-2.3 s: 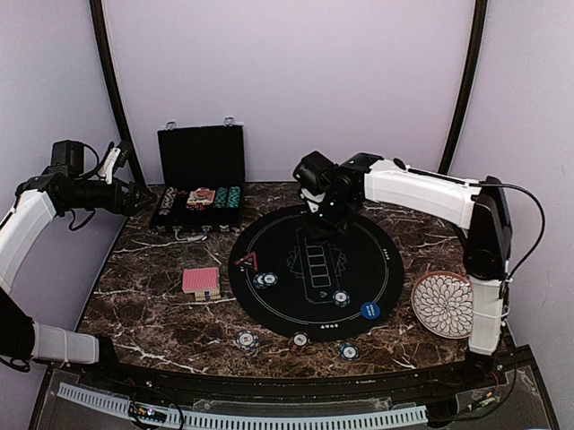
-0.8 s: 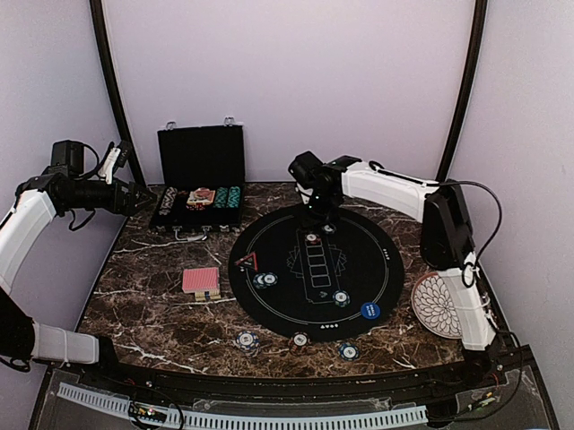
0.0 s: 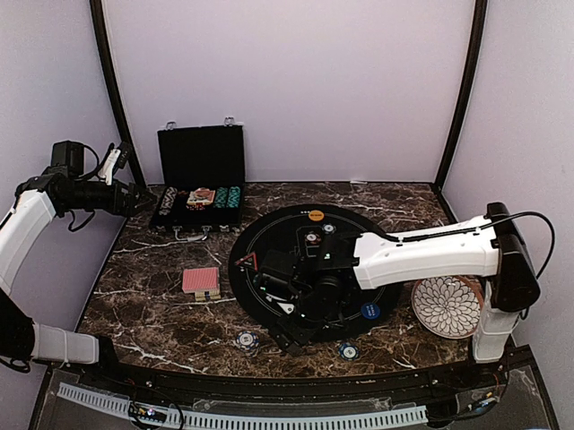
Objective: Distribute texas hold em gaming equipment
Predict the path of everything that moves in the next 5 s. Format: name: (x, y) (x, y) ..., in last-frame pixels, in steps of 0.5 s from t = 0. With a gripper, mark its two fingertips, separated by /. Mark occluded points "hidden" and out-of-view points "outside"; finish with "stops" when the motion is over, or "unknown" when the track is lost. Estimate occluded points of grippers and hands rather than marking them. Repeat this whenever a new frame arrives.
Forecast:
robot's right gripper: (283, 347)/(310, 321) (286, 355)/(310, 331) (288, 349)/(305, 332) (289, 348)/(303, 334) (291, 346)/(303, 335) (286, 321)/(298, 311) (276, 298)/(287, 290) (270, 299)/(286, 288) (274, 296)/(299, 278) (292, 337)/(319, 312) (287, 350)/(309, 328)

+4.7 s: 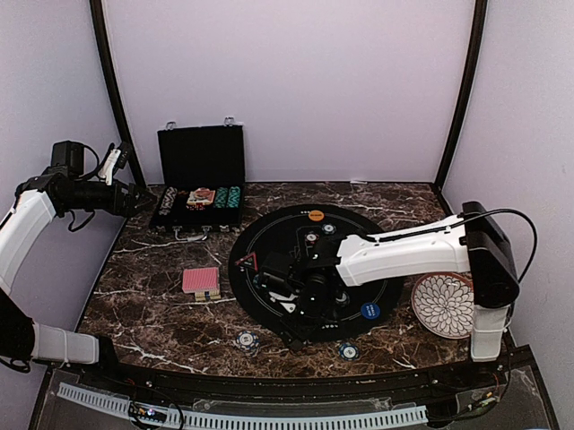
red and black poker chips: hidden hidden hidden hidden (323, 298) (354, 288) (363, 285) (363, 284) (362, 284) (362, 284) hidden
robot's right gripper: (288, 347)/(314, 323) (288, 349)/(306, 331) (289, 350)/(304, 335) (292, 348)/(303, 337) (299, 315)/(312, 305) (354, 285)/(366, 280) (354, 284)/(367, 279) (354, 284)/(372, 278) (311, 254)/(339, 242) (232, 335)/(260, 306) (234, 347)/(259, 317)

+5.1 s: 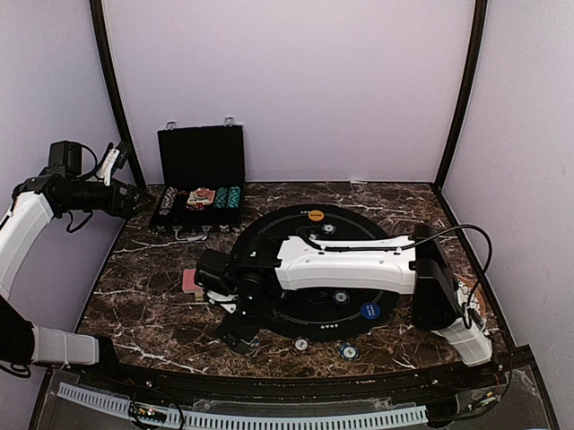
white and blue poker chips: (247, 340) hidden hidden hidden hidden hidden (333, 227) (346, 221) (347, 221) (347, 221) hidden
robot's right gripper: (234, 349)/(259, 319) (239, 353)/(257, 329) (241, 350)/(254, 333) (243, 347)/(253, 335) (245, 342)/(254, 329) (254, 300)/(266, 289) (328, 225)/(341, 221) (348, 224)/(359, 221) (341, 223)/(353, 221) (333, 214)/(353, 211) (272, 236)/(301, 222)

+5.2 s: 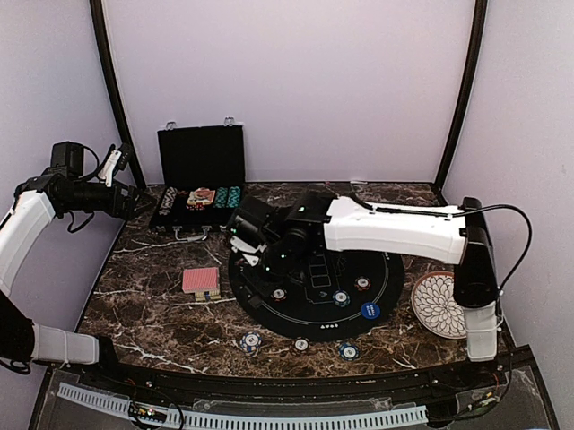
white and blue poker chips: (251, 340) (251, 340) hidden hidden hidden hidden hidden hidden hidden (274, 258) (274, 258)
robot's right gripper: (244, 298)/(272, 275) (243, 344)/(264, 319) (240, 352)/(257, 329) (240, 354)/(254, 334) (245, 353)/(254, 340) (245, 352)/(253, 340) (239, 338)/(247, 326) (262, 278)/(273, 270) (274, 256)/(285, 249) (270, 261)/(282, 255) (262, 252)/(283, 242)

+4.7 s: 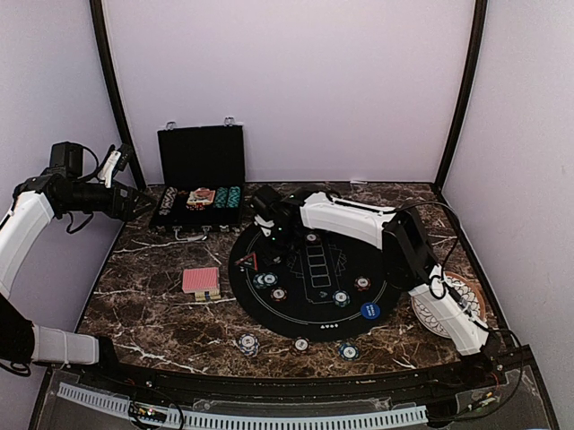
robot's right gripper: (265, 261)/(284, 251) (245, 249)/(272, 233) (230, 349)/(252, 318) (239, 357)/(257, 327) (244, 356)/(258, 333) (243, 358)/(255, 336) (244, 357)/(254, 338) (246, 353)/(253, 340) (245, 338)/(254, 325) (318, 304)/(329, 296) (340, 280)/(353, 274)

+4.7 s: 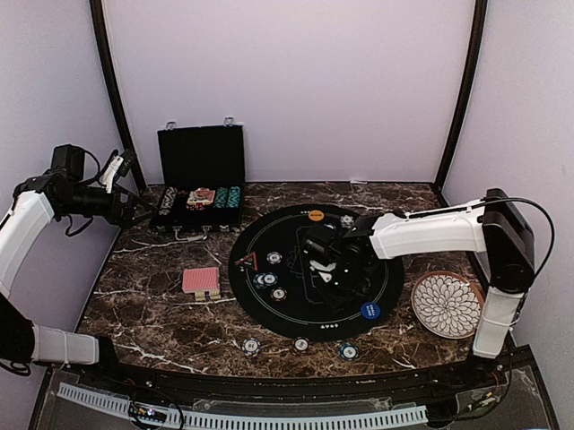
robot's left gripper: (138, 200)/(156, 211) (140, 202)/(156, 214) (142, 208)/(157, 222) (143, 212)/(157, 226) (153, 223)/(165, 243) (174, 248)/(181, 275) (184, 258)/(183, 289) (191, 261)/(187, 293) (193, 262)/(190, 294) stops
robot's right gripper: (329, 308)/(341, 300) (365, 271)/(378, 266) (380, 281)/(393, 278) (376, 283)/(396, 279) (359, 249)/(387, 246) (280, 232)/(310, 233) (251, 238)/(280, 242) (250, 244)/(282, 249) (251, 244)/(282, 249) (251, 246)/(283, 251) (252, 249)/(283, 253)

